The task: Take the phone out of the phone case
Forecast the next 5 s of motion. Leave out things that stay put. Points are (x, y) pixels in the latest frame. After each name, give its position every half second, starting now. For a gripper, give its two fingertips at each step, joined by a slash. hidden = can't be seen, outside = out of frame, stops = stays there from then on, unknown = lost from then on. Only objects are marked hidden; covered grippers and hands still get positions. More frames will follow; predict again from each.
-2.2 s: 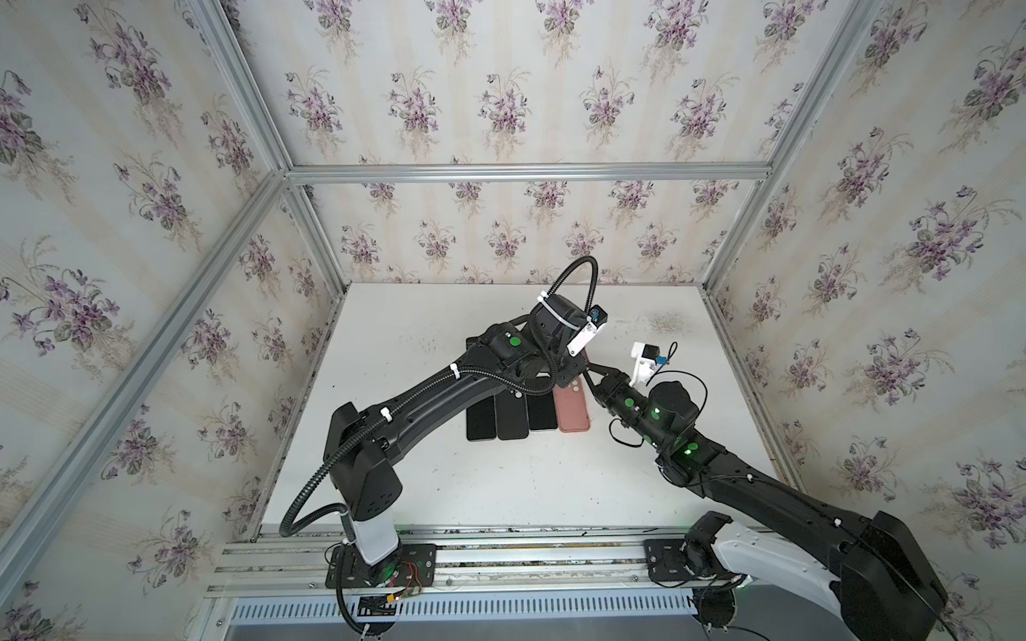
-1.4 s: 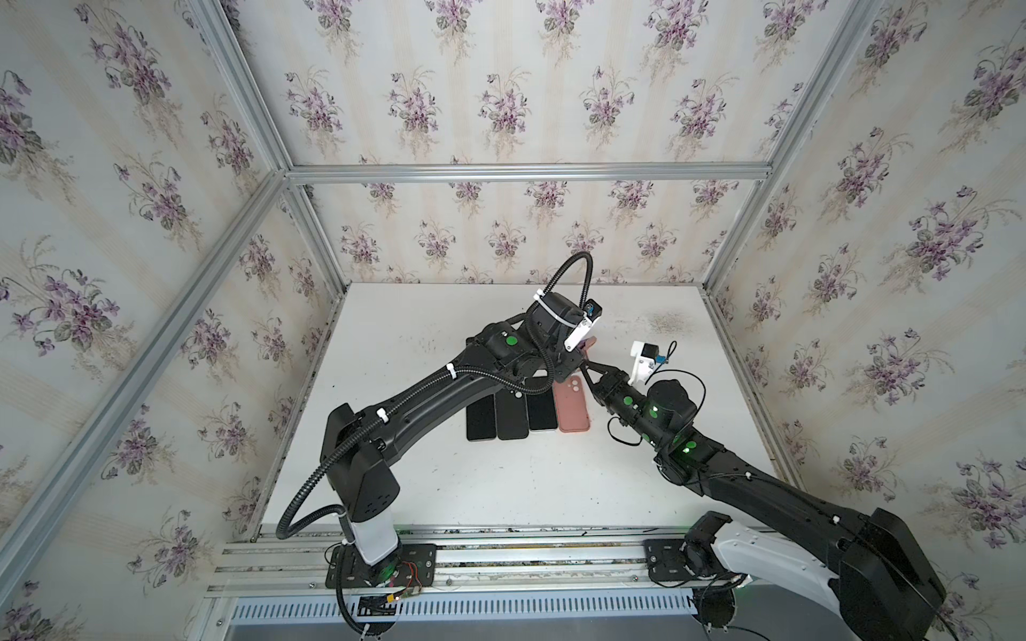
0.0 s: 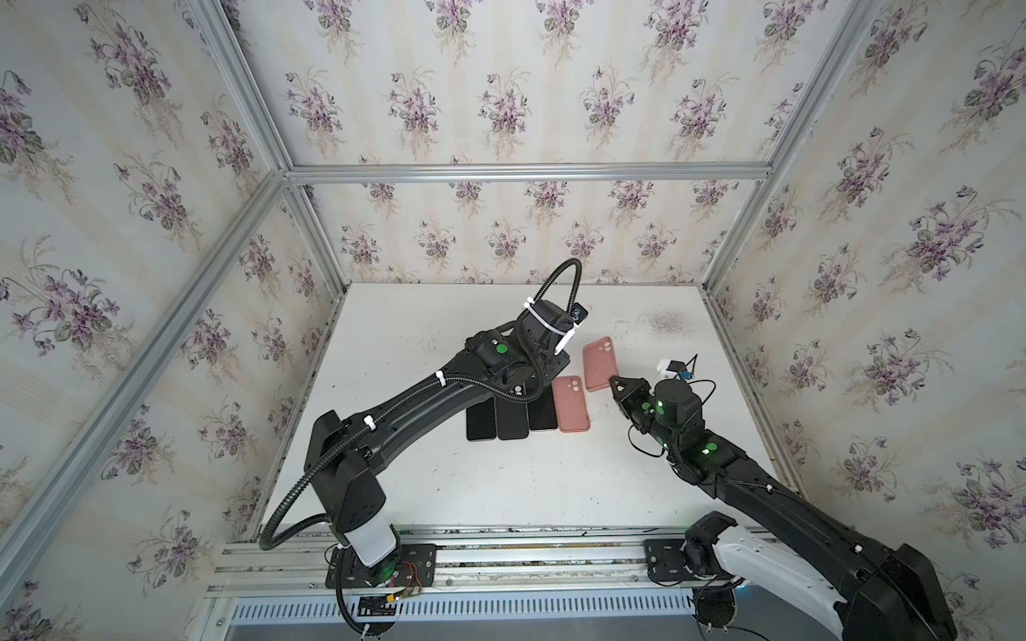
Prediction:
pink phone case: (600, 364) (592, 359) (588, 359) (589, 359) (590, 359) (590, 359) (590, 359) (587, 358) (577, 355) (567, 351) (563, 352)
robot's left gripper: (549, 347)/(552, 349) (542, 344)/(544, 347) (540, 354)/(541, 357) (541, 353)/(542, 355) (540, 352)/(541, 355) (540, 357)/(542, 361) (539, 363)/(544, 375) (533, 343)/(548, 369) (473, 339)/(508, 351) (480, 359)/(504, 363) (486, 364)/(508, 368)
robot's right gripper: (610, 379)/(612, 382) (603, 364)/(604, 368) (601, 361)/(603, 365) (603, 362)/(605, 366) (605, 363)/(607, 367) (604, 363)/(606, 366) (605, 364)/(606, 367) (602, 362)/(604, 365) (588, 363)/(589, 366) (578, 361)/(579, 363) (570, 358)/(577, 369)

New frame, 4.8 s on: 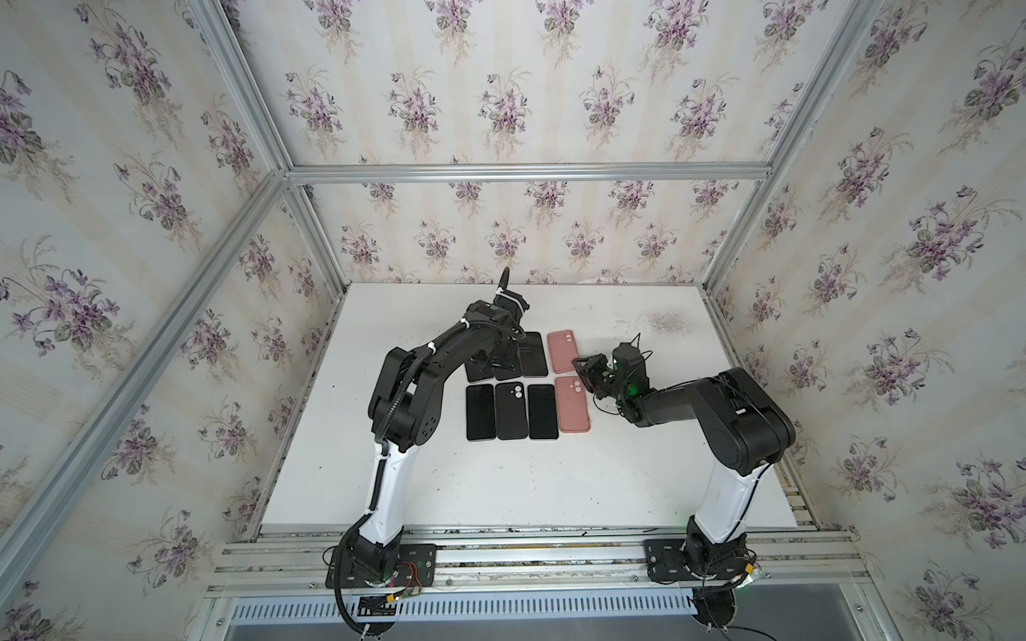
robot's left gripper: (484, 362)/(507, 365) (491, 364)/(513, 368) (490, 368)/(511, 373) (482, 372)/(499, 377) (476, 372)/(495, 379) (462, 345)/(494, 349) (400, 321)/(444, 314) (341, 362)/(389, 348) (359, 392)/(402, 382) (375, 377)/(416, 374) (389, 369)/(428, 370)
robot's right gripper: (573, 360)/(577, 368) (563, 351)/(581, 372) (569, 354)/(589, 375) (569, 355)/(588, 377) (571, 357)/(589, 380) (572, 356)/(591, 378) (594, 351)/(626, 359) (649, 349)/(692, 354) (658, 375)/(701, 381) (649, 375)/(690, 380) (642, 380)/(683, 380)

